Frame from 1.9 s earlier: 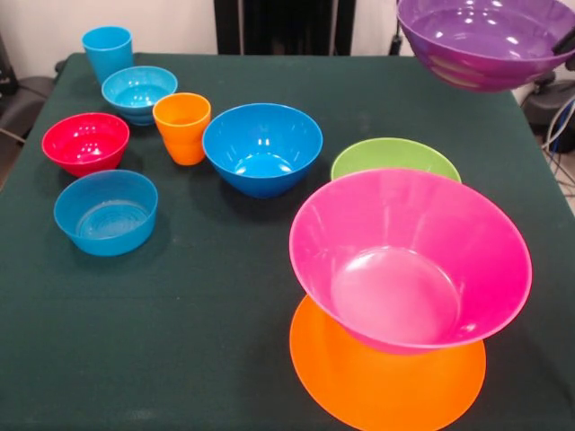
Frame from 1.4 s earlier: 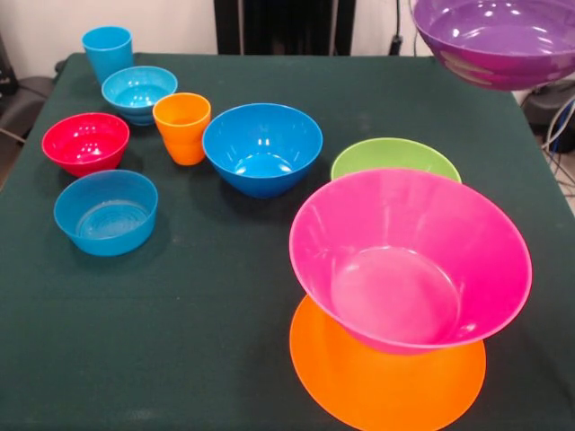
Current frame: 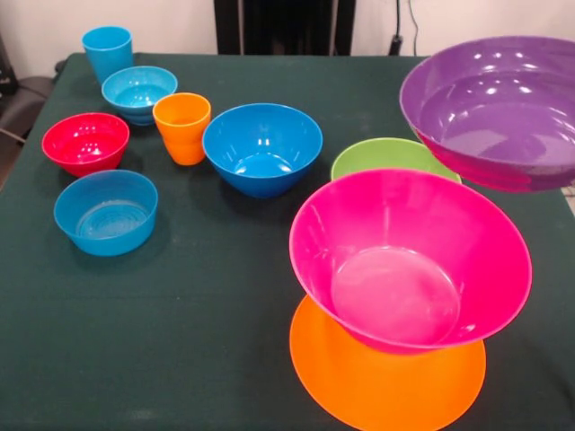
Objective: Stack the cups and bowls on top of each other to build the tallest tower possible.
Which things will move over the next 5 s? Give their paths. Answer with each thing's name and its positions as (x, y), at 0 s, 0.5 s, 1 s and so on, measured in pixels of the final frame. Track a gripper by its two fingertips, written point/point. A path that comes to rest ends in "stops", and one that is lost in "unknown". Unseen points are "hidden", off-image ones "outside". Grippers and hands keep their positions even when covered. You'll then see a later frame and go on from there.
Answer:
purple bowl: (519, 113) (534, 136) (528, 153) (522, 166) (522, 172) (508, 173) (485, 177) (462, 197) (439, 221) (430, 232) (431, 236)
red and black gripper: outside outside outside outside outside outside outside outside (538, 223)/(556, 232) (530, 235)/(548, 243) (531, 238)/(550, 246)

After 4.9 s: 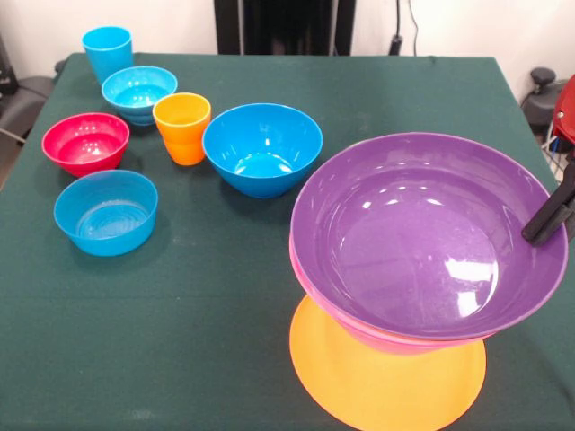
purple bowl: (429, 236) (436, 234) (441, 213) (442, 205) (447, 215) (440, 228) (412, 242) (360, 224) (362, 211) (389, 205) (407, 212)
red and black gripper: (530, 239)/(549, 246) (535, 237)/(553, 245) (546, 216)/(564, 225) (551, 207)/(568, 217) (558, 212)/(572, 222) (553, 221)/(565, 230) (522, 236)/(541, 244) (471, 223)/(491, 231) (472, 210)/(491, 218) (496, 202)/(516, 210) (510, 208)/(529, 216)

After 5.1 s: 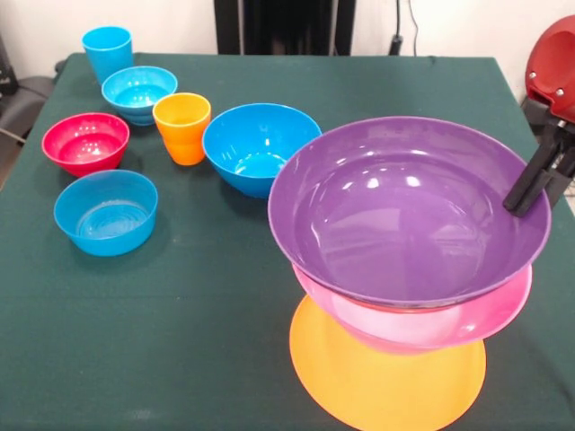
purple bowl: (410, 214) (401, 217) (402, 222) (403, 224) (404, 225) (415, 225) (401, 226) (388, 226) (384, 225) (398, 224) (414, 224)
red and black gripper: (512, 209)/(531, 217) (504, 212)/(523, 220) (505, 215)/(524, 223) (504, 217)/(522, 225) (501, 218)/(519, 225) (514, 217)/(532, 224) (499, 219)/(517, 226) (485, 220)/(503, 227) (479, 220)/(497, 227) (491, 218)/(508, 225) (505, 217)/(522, 224)

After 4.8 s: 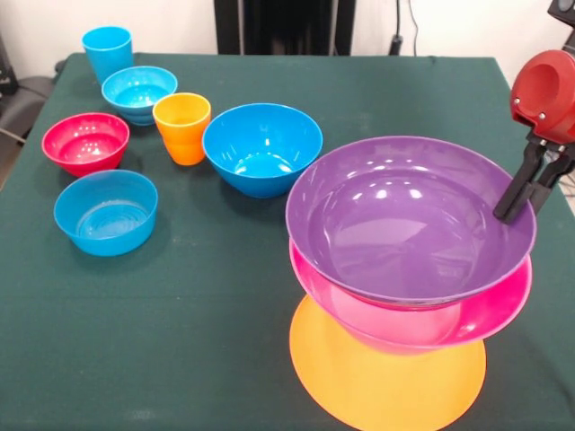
purple bowl: (411, 223) (418, 225) (417, 222) (405, 220) (392, 221) (394, 226) (395, 229) (396, 229) (401, 230) (406, 230) (406, 231)
red and black gripper: (502, 216)/(519, 224) (509, 217)/(526, 224) (510, 213)/(527, 220) (495, 213)/(512, 220) (482, 214)/(499, 221) (484, 218)/(501, 226) (486, 220)/(503, 227) (487, 220)/(504, 227) (491, 221)/(509, 228) stops

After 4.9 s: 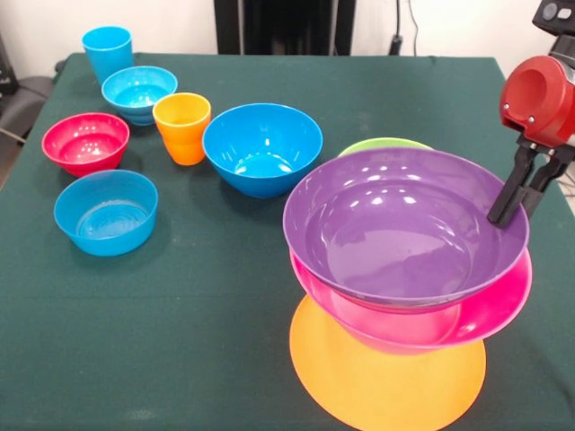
purple bowl: (406, 231) (405, 234) (405, 235) (409, 237) (419, 241) (430, 250) (433, 254) (433, 254) (433, 253) stops
red and black gripper: (496, 221)/(513, 228) (495, 225)/(512, 233) (494, 226)/(512, 234) (498, 228)/(515, 236) (509, 231)/(526, 238) (520, 239)/(536, 246) (523, 242)/(539, 250) (523, 242)/(539, 250) (523, 242)/(539, 249) (527, 238)/(543, 245) (527, 238)/(544, 245)

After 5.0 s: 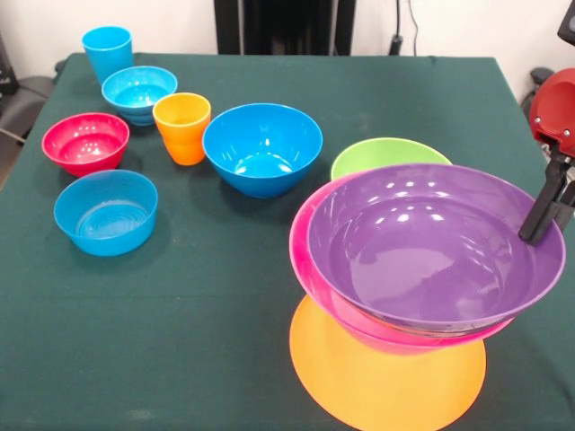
purple bowl: (437, 251) (437, 251) (428, 248) (419, 244) (408, 241) (402, 241) (406, 268) (407, 274) stops
red and black gripper: (527, 238)/(544, 245) (528, 238)/(544, 245) (519, 236)/(535, 244) (508, 235)/(525, 242) (497, 233)/(514, 239) (489, 229)/(511, 233) (484, 213)/(530, 225) (487, 208)/(539, 222) (489, 208)/(541, 222) (491, 208)/(544, 222) (505, 207)/(557, 220)

